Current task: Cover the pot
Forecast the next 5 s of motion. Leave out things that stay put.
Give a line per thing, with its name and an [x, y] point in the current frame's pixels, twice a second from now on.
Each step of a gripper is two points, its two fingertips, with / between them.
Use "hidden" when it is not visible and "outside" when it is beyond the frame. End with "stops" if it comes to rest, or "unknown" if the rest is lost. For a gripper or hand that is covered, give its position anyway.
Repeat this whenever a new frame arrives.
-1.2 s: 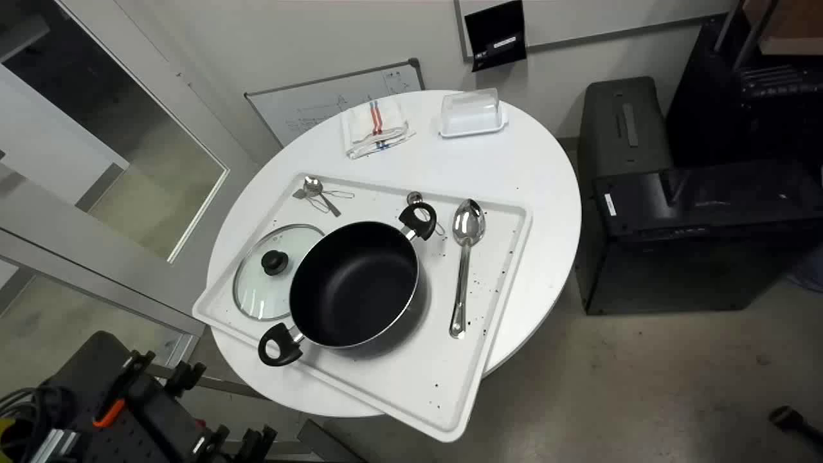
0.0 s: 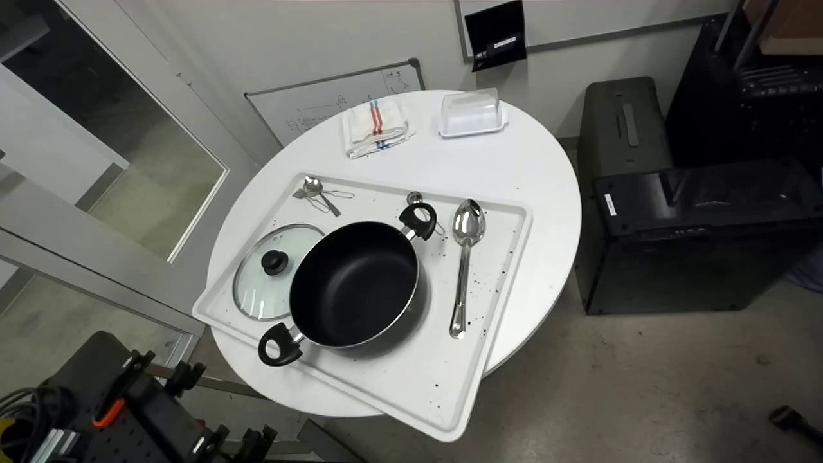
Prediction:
glass lid with black knob: [282, 271] [282, 271] [282, 271] [282, 271] [282, 271] [282, 271] [280, 271] [277, 267] [274, 261] [257, 244] [247, 242]
gripper: outside [126, 195]/[90, 192] [205, 226]/[164, 231] [244, 250]/[204, 259] [270, 262]/[232, 271] [284, 260]/[249, 270] [282, 259]/[257, 266] [281, 259]/[263, 265] [276, 249]/[258, 255] [256, 230]/[237, 237] [247, 226]/[227, 234]

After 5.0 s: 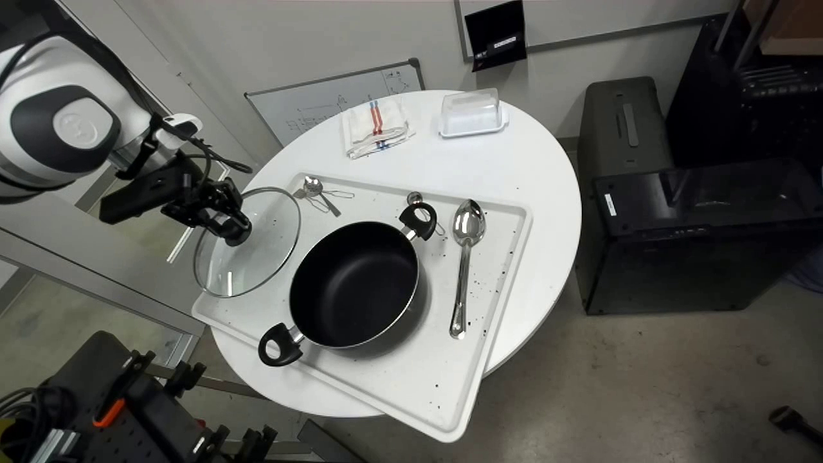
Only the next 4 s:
glass lid with black knob: [247, 242] [269, 251] [295, 267] [321, 282] [342, 286] [350, 283] stops
gripper: [247, 226]/[227, 234] [269, 237]/[248, 241] [300, 254]/[279, 253] [323, 272]/[302, 266] [346, 279]/[326, 269] [355, 276]/[337, 265] [355, 272]/[336, 262] [355, 271]/[333, 258] [342, 253]/[307, 235]

